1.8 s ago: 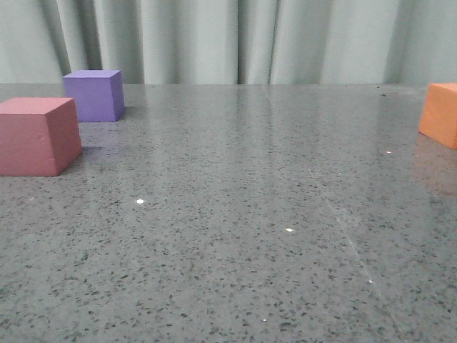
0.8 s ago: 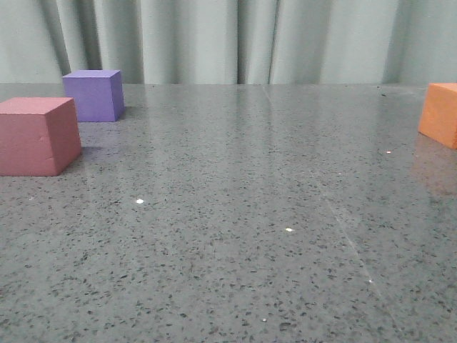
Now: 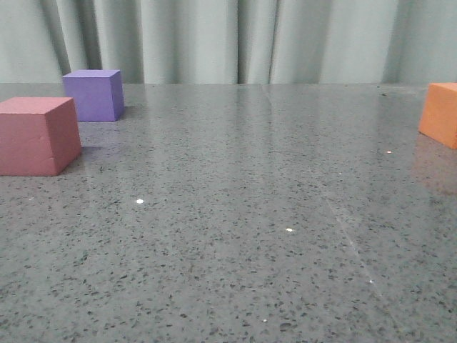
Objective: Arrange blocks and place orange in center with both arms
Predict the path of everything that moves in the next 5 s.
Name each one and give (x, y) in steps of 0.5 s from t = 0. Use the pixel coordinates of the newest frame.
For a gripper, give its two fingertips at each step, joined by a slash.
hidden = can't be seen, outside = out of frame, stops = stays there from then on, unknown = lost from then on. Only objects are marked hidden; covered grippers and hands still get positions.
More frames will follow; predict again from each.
orange block: (454, 116) (454, 116) (454, 116) (454, 116) (455, 116) (437, 103) (360, 98) (270, 96) (230, 103) (224, 111) (221, 114)
robot's right gripper: outside outside outside outside (442, 101)/outside (435, 98)/outside (325, 58)/(365, 68) (235, 68)/(275, 81) (210, 94)/(250, 102) (204, 91)/(258, 102) outside/(264, 8)

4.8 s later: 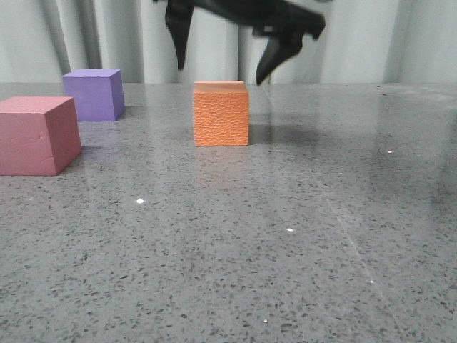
robot's right gripper: (197, 61)/(254, 73) outside outside outside outside outside outside outside stops

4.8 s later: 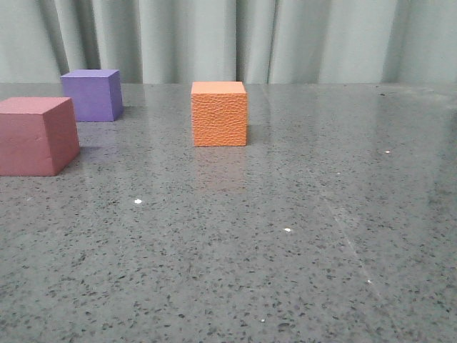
orange block: (221, 114) (221, 114) (221, 114) (221, 114) (221, 114) (221, 114) (221, 114) (221, 114) (219, 113) (209, 80) (160, 52)
robot's left gripper: outside outside outside outside outside outside (191, 30)/(250, 25) (188, 68)/(246, 66) (191, 97)/(247, 96) (202, 93)/(238, 92) outside

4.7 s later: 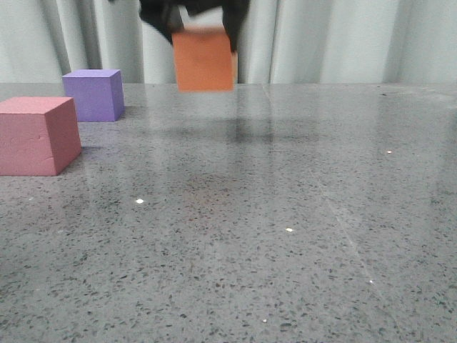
orange block: (204, 59) (131, 47) (58, 36) (54, 70) (69, 87) (70, 99) (71, 106) (72, 108) stops
robot's left gripper: (191, 43)/(228, 41) outside (45, 16)/(85, 20) (44, 52)/(82, 54) (58, 69)/(94, 70) (63, 87)/(99, 90) (60, 89)/(96, 91) (53, 88)/(107, 92) (19, 2)/(84, 1) outside outside

